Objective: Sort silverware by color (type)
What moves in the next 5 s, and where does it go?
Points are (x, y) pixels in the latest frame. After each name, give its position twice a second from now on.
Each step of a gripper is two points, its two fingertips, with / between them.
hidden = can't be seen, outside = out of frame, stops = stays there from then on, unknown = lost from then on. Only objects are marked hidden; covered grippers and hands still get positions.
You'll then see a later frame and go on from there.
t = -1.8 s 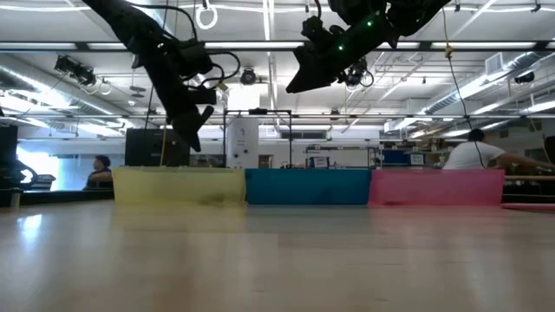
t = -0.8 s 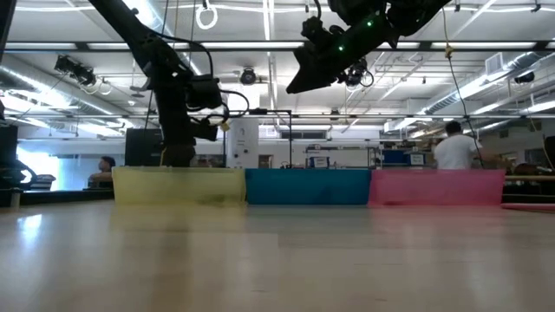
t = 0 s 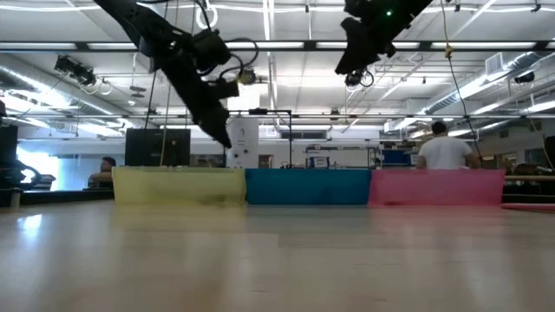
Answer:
pink-handled fork: (542, 207) (542, 207) (542, 207) (542, 207) (542, 207) (542, 207) (541, 206) (521, 183) (476, 128) (424, 88) (399, 80)
robot's left gripper: (226, 145)/(228, 147) (266, 108)/(270, 110) (271, 101)/(275, 103) (271, 102)/(275, 102) (271, 102)/(275, 102) (271, 102)/(276, 102) (271, 102)/(276, 102) (271, 102)/(276, 102) (271, 103)/(275, 102) (271, 103)/(275, 103) (264, 97)/(268, 100)
robot's right gripper: (334, 74)/(339, 75) (394, 90)/(399, 92) (516, 108)/(525, 111) outside outside outside outside outside outside (451, 90)/(452, 90) (416, 91)/(416, 91)

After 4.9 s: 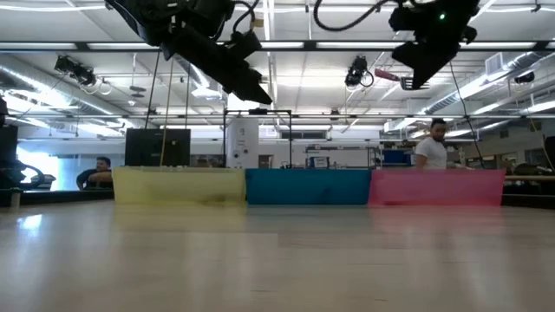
robot's left gripper: (267, 98)/(271, 101) (246, 107)/(251, 109) (247, 99)/(252, 101) (246, 102)/(251, 105) (246, 102)/(251, 105) (246, 102)/(251, 105) (245, 103)/(250, 106) (227, 70)/(229, 67) (197, 32)/(196, 24) (160, 61)/(154, 53) (149, 80)/(140, 73)
robot's right gripper: (416, 87)/(416, 87) (419, 110)/(419, 109) (413, 150)/(413, 149) (419, 183)/(420, 182) (413, 191)/(415, 190) (411, 192)/(417, 189) (381, 161)/(387, 158) (356, 100)/(362, 99) (373, 70)/(378, 73) (384, 77)/(387, 81) (389, 103)/(389, 107)

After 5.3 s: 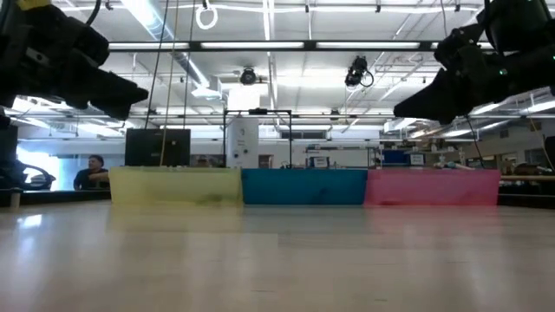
robot's left gripper: (147, 94)/(136, 87) (145, 105)/(134, 98) (145, 105)/(135, 98) (145, 106)/(135, 98) (143, 85)/(133, 77) (144, 70)/(136, 62) stops
robot's right gripper: (394, 107)/(393, 112) (407, 124)/(404, 128) (411, 135)/(409, 139) (425, 161)/(423, 165) (417, 127)/(415, 133) (416, 77)/(414, 85) (423, 59)/(420, 68) (425, 52)/(422, 62) stops

